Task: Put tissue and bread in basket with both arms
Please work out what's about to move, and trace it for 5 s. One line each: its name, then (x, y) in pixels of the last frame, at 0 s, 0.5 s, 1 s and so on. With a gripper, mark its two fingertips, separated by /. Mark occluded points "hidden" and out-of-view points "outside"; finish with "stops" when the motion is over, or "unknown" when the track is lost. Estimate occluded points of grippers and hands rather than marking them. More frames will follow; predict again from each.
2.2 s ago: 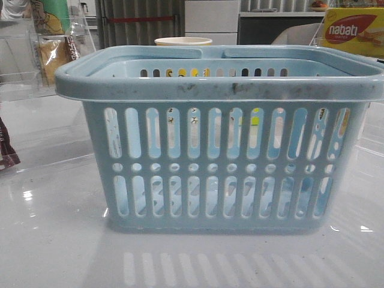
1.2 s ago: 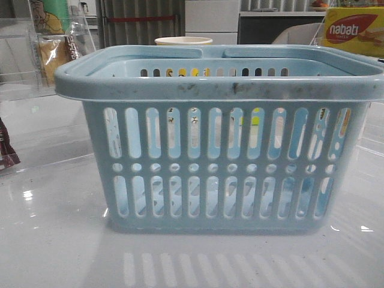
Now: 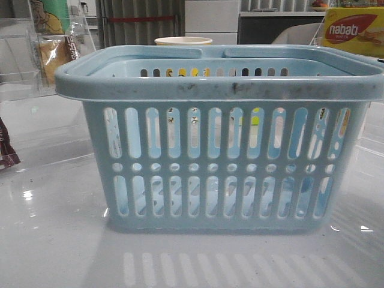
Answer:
black tissue pack: hidden hidden hidden hidden hidden hidden hidden hidden (380, 7) (276, 4) (248, 162)

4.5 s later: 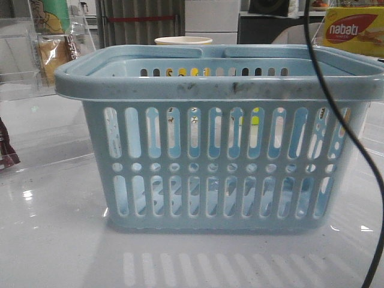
bread in clear wrapper: (58, 59) (58, 59) (58, 59) (58, 59) (57, 59) (57, 59) (50, 46) (69, 5) (151, 24) (159, 83) (168, 141)
black tissue pack: (273, 4) (248, 162) (250, 165) (253, 169) (255, 171) stops
left gripper: outside outside outside outside (54, 55)/(58, 26) (55, 62)/(65, 39) (40, 44)/(56, 13) outside outside outside outside

